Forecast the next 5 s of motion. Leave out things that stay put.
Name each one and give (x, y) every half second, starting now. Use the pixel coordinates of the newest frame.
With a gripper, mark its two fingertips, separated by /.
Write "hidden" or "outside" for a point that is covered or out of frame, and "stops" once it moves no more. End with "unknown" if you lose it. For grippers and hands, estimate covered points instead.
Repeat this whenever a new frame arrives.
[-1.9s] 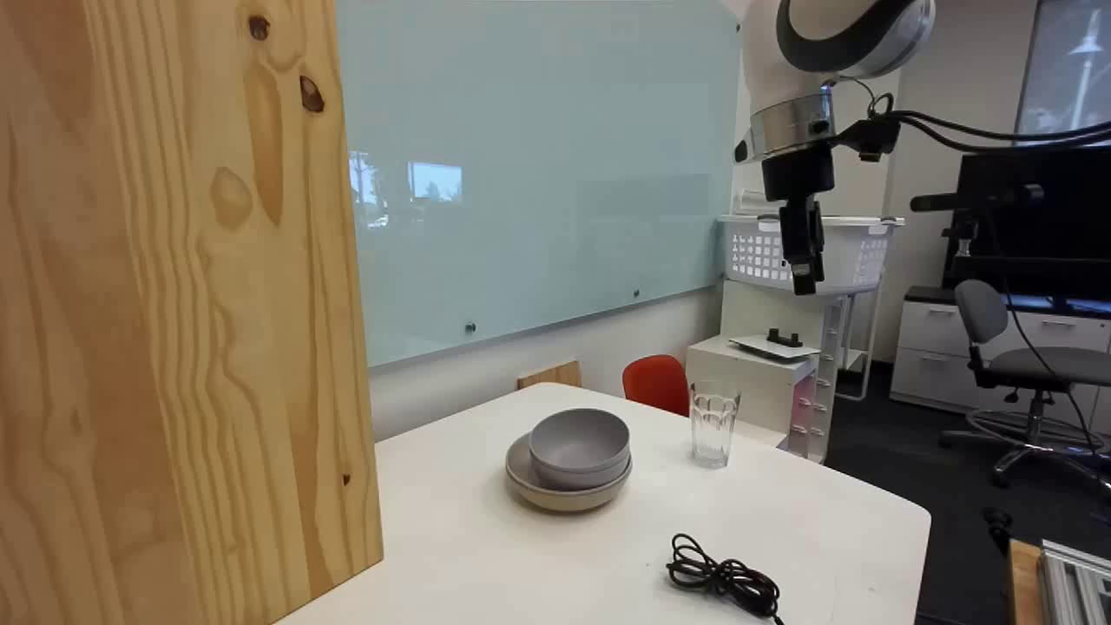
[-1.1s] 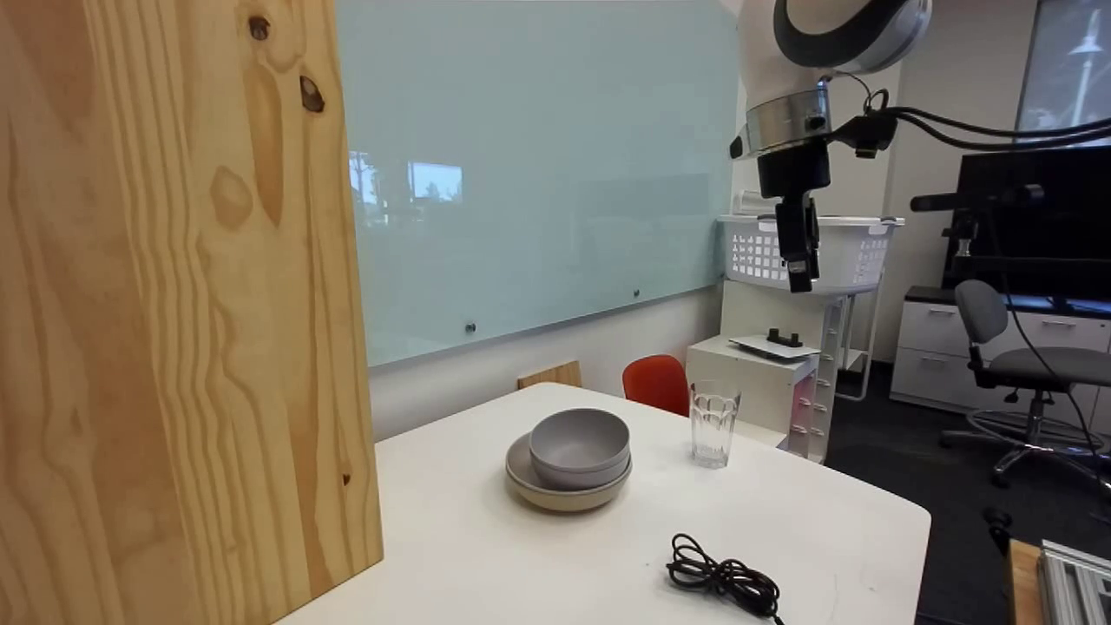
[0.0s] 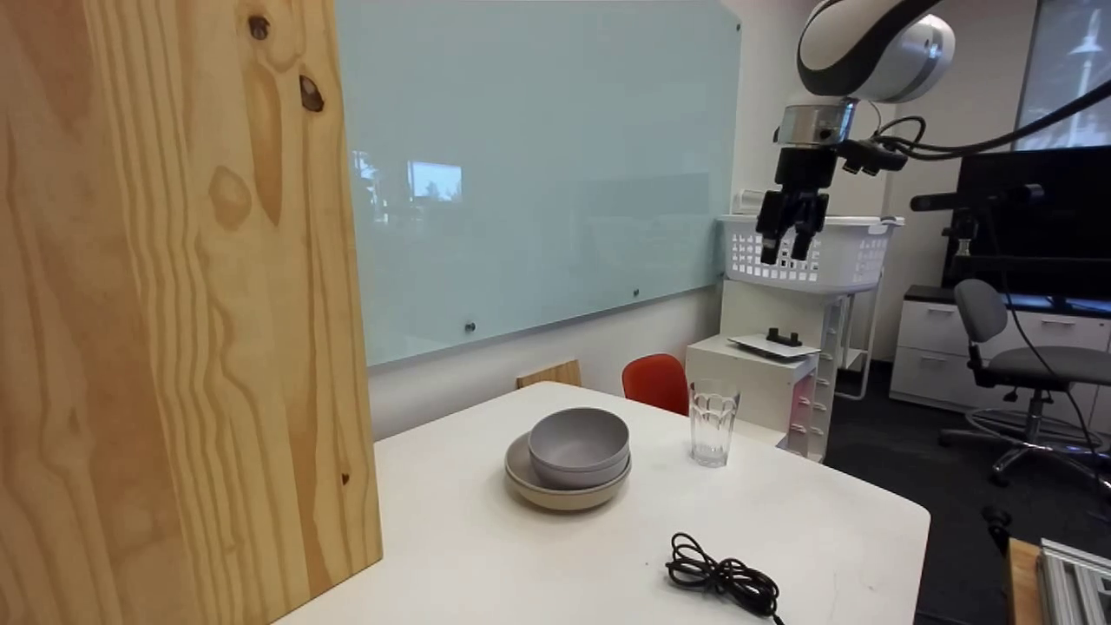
gripper: (797, 258)/(770, 264) (758, 309)/(728, 315) (725, 319)/(696, 326) (679, 332)/(651, 339) (657, 343)/(628, 355) (648, 398)/(620, 414) (656, 405)/(629, 421) (653, 387)/(624, 402) (643, 399)/(610, 413) (634, 409)/(602, 424) (632, 426)/(612, 437)

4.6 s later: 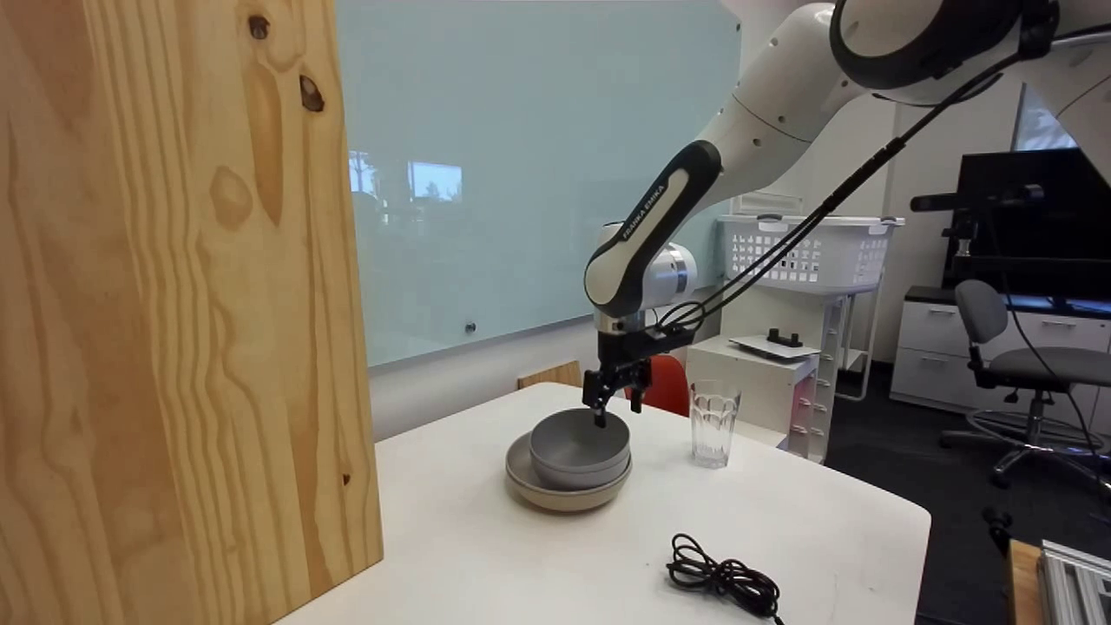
grey bowl: (580, 446) (582, 446) (585, 446) (587, 446) (587, 446) (587, 446) (585, 445) (582, 441) (579, 438) (570, 431) (549, 398)
gripper: (635, 411)/(602, 426) (633, 431)/(617, 439) (636, 436)/(623, 445) (642, 427)/(617, 443) (644, 430)/(621, 445) (639, 413)/(611, 432) (623, 404)/(597, 419) (614, 411)/(605, 416) (610, 409)/(609, 410) (605, 403)/(603, 404) (584, 368)/(582, 369)

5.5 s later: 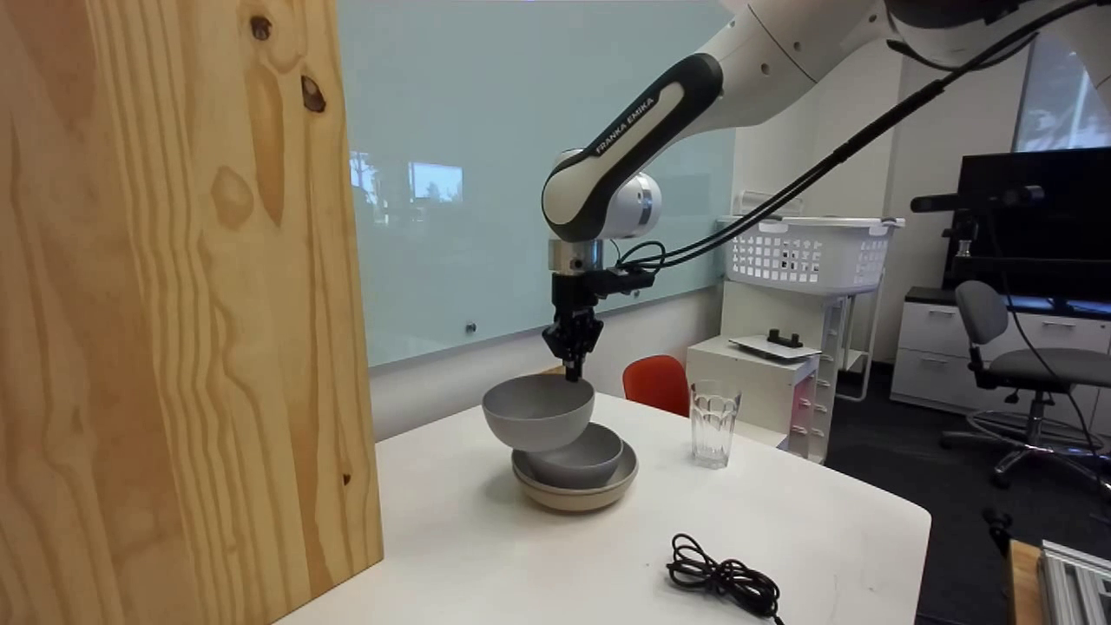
grey bowl: (538, 413) (539, 452) (557, 500) (566, 540) (571, 562) (577, 584) (580, 598) stops
gripper: (575, 378)/(573, 379) (571, 404)/(569, 405) (588, 439)/(587, 440) (603, 476)/(602, 478) (625, 514)/(624, 516) (613, 543)/(612, 545) (595, 557)/(594, 560) (601, 541)/(590, 569) (600, 490)/(575, 536) (609, 449)/(584, 485) (626, 407)/(598, 432)

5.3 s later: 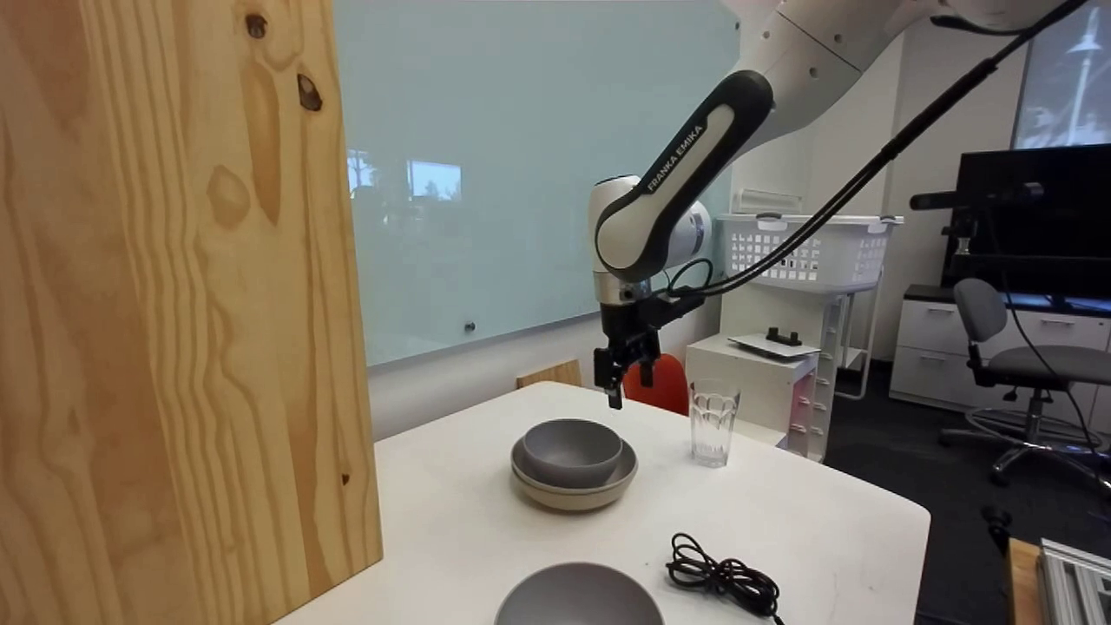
gripper: (645, 387)/(617, 408) (657, 345)/(628, 359) (642, 355)/(612, 368) (629, 363)/(599, 376) (629, 363)/(599, 376) (629, 363)/(599, 376) (629, 363)/(599, 376) (618, 344)/(588, 356) (611, 344)/(581, 356) (593, 381)/(563, 395) (592, 394)/(569, 410)

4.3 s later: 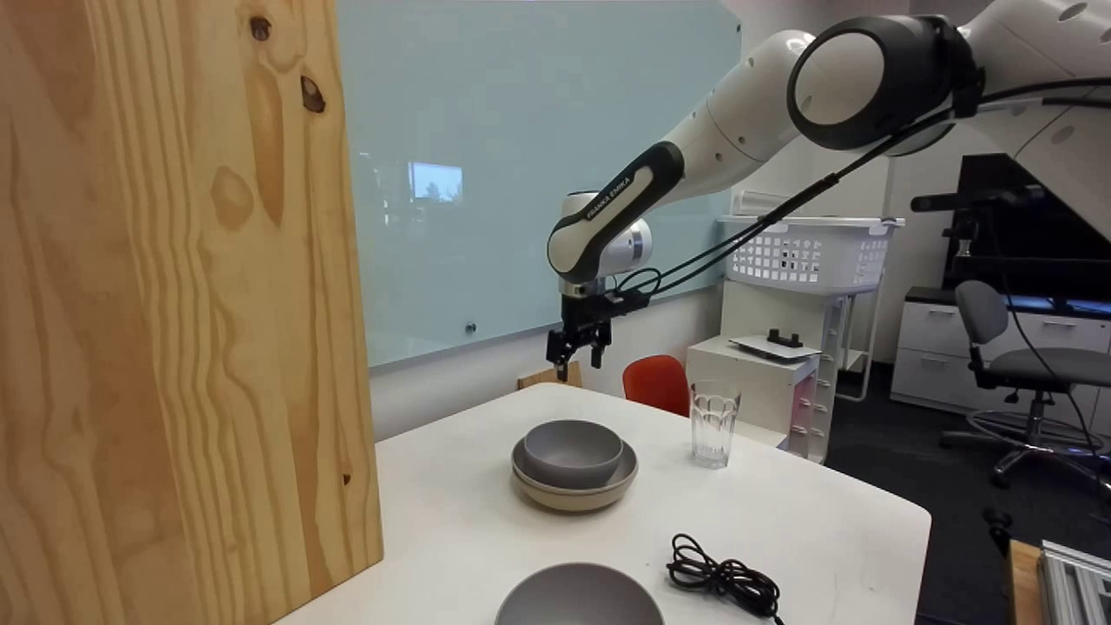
gripper: (595, 366)/(564, 380) (592, 395)/(565, 409) (590, 392)/(572, 410) (577, 398)/(565, 415) (591, 409)/(584, 424) (604, 419)/(600, 427) (599, 423)/(599, 423) (600, 417)/(597, 424) (597, 407)/(589, 421) (594, 419)/(588, 430) (594, 435)/(593, 437)

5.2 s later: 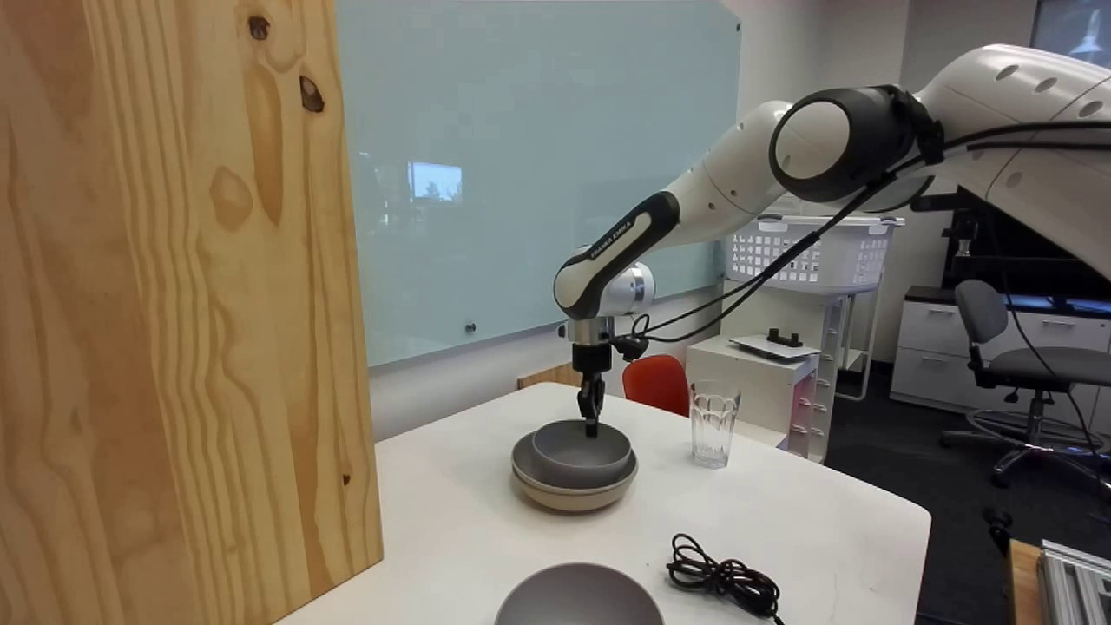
grey bowl: (581, 455) (569, 436) (544, 414) (509, 396) (502, 402) (503, 414) (460, 450) (491, 464) (492, 481) (490, 501) (497, 513)
gripper: (594, 435)/(594, 436) (583, 417)/(583, 418) (562, 397)/(561, 398) (523, 371)/(523, 372) (526, 377)/(525, 378) (525, 386)/(525, 387) (482, 411)/(482, 412) (510, 426)/(509, 427) (529, 442)/(528, 444) (503, 462)/(502, 463) (520, 472)/(520, 474)

